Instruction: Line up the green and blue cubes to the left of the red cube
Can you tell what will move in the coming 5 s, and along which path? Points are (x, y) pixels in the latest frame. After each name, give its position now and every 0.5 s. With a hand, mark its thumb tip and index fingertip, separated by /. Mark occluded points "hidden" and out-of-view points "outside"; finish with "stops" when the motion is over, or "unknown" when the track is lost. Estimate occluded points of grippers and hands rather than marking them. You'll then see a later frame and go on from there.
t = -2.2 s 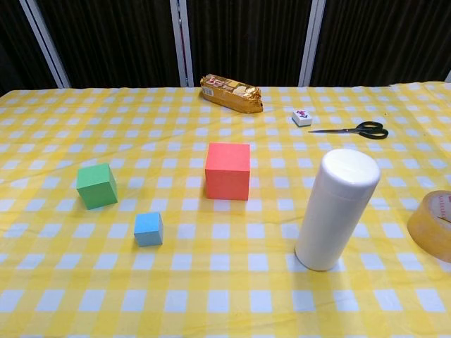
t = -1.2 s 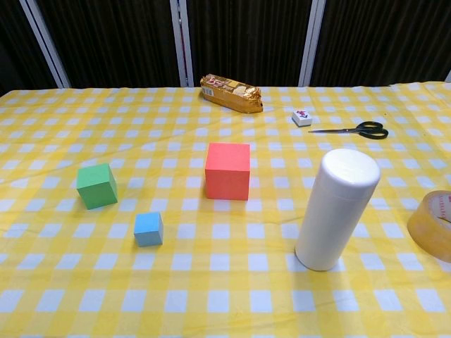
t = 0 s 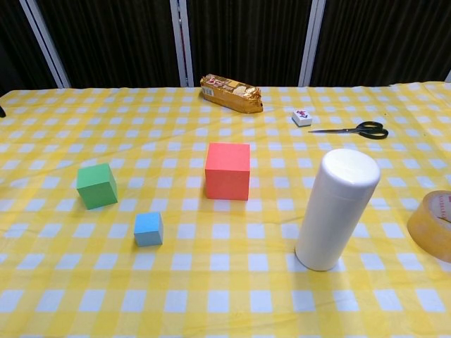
silver robot hand: (0, 169)/(4, 115) (33, 185)/(38, 136) (51, 197)/(55, 149) (74, 205)/(77, 158) (87, 207)/(89, 161) (83, 206)/(85, 162) (82, 202)/(84, 163) (82, 202)/(84, 166) (86, 202)/(89, 165) (90, 204)/(93, 167) (92, 200)/(94, 163)

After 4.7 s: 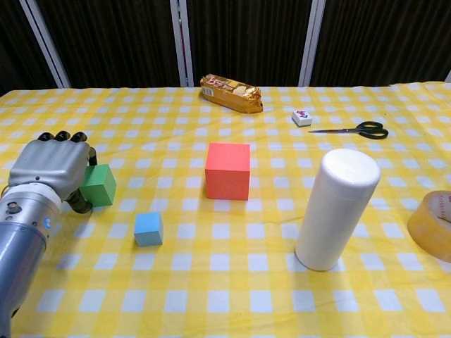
green cube: (94, 186) (98, 175) (100, 157) (99, 130) (118, 121) (147, 132) (157, 152) (174, 162) (187, 166) (196, 168) (200, 169)
silver robot hand: (90, 206)/(93, 169) (94, 195)/(96, 157) (95, 176)/(98, 138) (92, 147)/(101, 109) (110, 137)/(122, 99) (138, 148)/(151, 111) (148, 169)/(160, 133) (164, 178)/(175, 143) (177, 182)/(188, 147) (186, 185)/(197, 150) (191, 186)/(202, 151)

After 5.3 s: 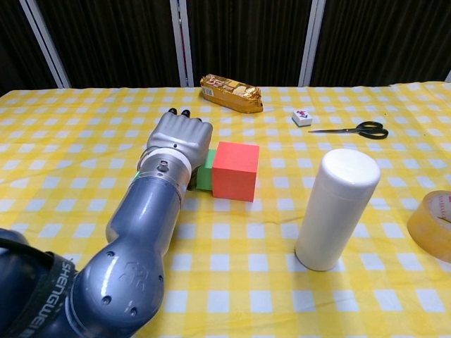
silver robot hand: (192, 187)/(204, 151) (193, 186)/(205, 151) (190, 185)/(203, 150) (183, 182)/(197, 147) (178, 181)/(192, 147) (187, 186)/(202, 153) (191, 188)/(208, 154) (184, 180)/(202, 144) (146, 169)/(165, 130) (121, 192)/(141, 149) (121, 229)/(143, 182)

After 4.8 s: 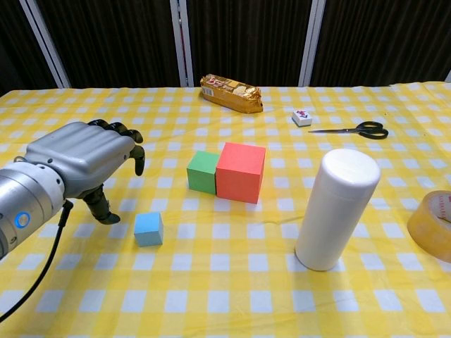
blue cube: (149, 229) (149, 229) (149, 229) (149, 229) (149, 229) (149, 229) (150, 229) (157, 226) (156, 227) (165, 227) (168, 227)
silver robot hand: (118, 219)/(139, 173) (126, 244)/(150, 195) (124, 253)/(148, 204) (136, 252)/(159, 205) (133, 250)/(154, 210) (133, 246)/(151, 212) (135, 238)/(150, 212) (142, 227)/(153, 207) (133, 235)/(149, 201) (152, 239)/(169, 206) (155, 241)/(172, 209)

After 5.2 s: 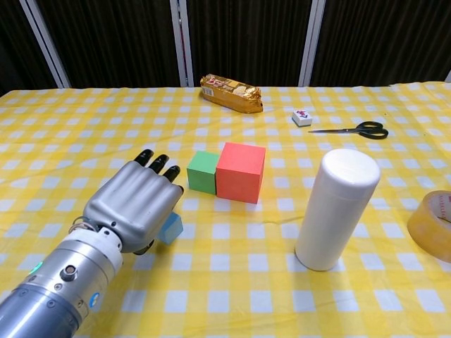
blue cube: (168, 227) (168, 228) (167, 229) (163, 227) (135, 195) (92, 142) (87, 109) (132, 118) (155, 146) (162, 158) (180, 169)
silver robot hand: (152, 242)/(169, 210) (154, 242)/(170, 211) (156, 245)/(171, 215) (152, 242)/(167, 213) (125, 209)/(139, 179) (84, 155)/(97, 126) (80, 122)/(90, 94) (125, 130)/(135, 105) (147, 159)/(159, 133) (154, 170)/(167, 144) (174, 180)/(187, 156)

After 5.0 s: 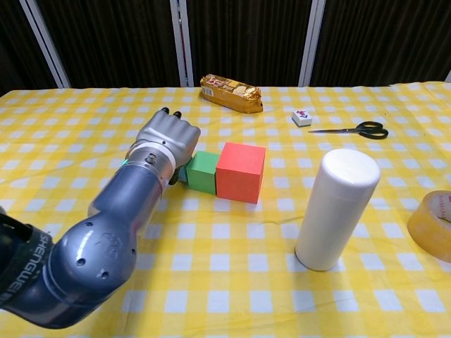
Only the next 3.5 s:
green cube: (204, 173) (216, 173) stops
blue cube: (180, 169) (194, 168) (196, 171) stops
red cube: (240, 173) (252, 175) stops
silver robot hand: (174, 180)/(187, 156) (190, 179)/(202, 154) (191, 183)/(204, 157) (189, 177)/(204, 149) (187, 168)/(204, 137) (152, 146)/(169, 115) outside outside

